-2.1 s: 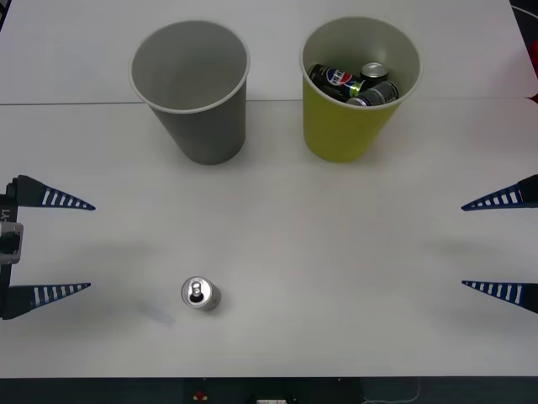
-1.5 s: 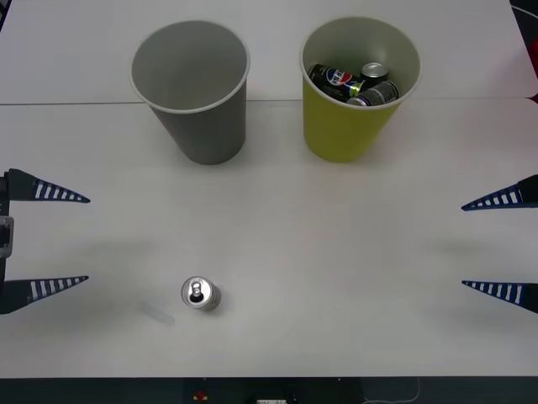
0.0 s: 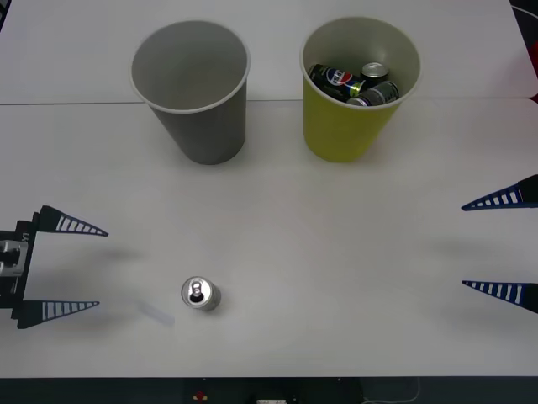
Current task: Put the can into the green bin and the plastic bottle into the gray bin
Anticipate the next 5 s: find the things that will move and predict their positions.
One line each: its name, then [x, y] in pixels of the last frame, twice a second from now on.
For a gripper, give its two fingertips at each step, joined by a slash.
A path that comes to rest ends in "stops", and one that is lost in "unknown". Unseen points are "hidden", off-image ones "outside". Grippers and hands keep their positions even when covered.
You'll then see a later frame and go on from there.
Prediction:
black Pepsi can: [201, 294] [201, 294] [201, 294] [201, 294] [201, 294] [201, 294] [203, 292] [205, 289] [206, 275] [216, 255] [230, 229]
robot's left gripper: [99, 299]/[107, 236] [126, 309]/[132, 249] [160, 317]/[162, 258] [191, 317]/[190, 260] [217, 317]/[213, 261] [219, 312]/[217, 271] [219, 295]/[219, 291] [223, 295]/[223, 290] [221, 287]/[221, 282] [234, 265]/[233, 261] [249, 236]/[247, 233]

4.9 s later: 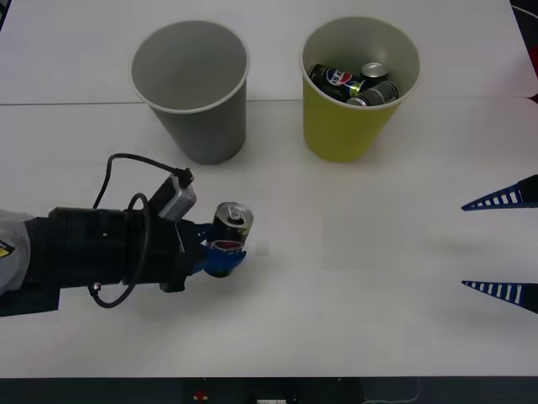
black Pepsi can: [227, 239] [235, 192] [257, 125] [291, 80] hidden hidden [335, 67] [334, 64] stops
robot's left gripper: [246, 246]/[244, 242] [256, 203]/[253, 200] [264, 134]/[261, 131] [319, 76]/[316, 72] [364, 37]/[360, 34] [374, 36]/[371, 33] [384, 50]/[362, 25] [385, 61]/[349, 11] [357, 75]/[326, 20] [311, 121]/[296, 60] [253, 174]/[247, 108]

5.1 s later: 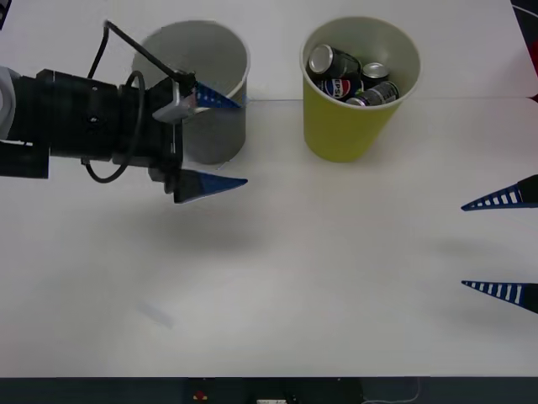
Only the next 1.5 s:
robot's left gripper: [244, 182]/[240, 117] [180, 226]/[184, 161] [121, 251]/[133, 187] [100, 279]/[116, 213]

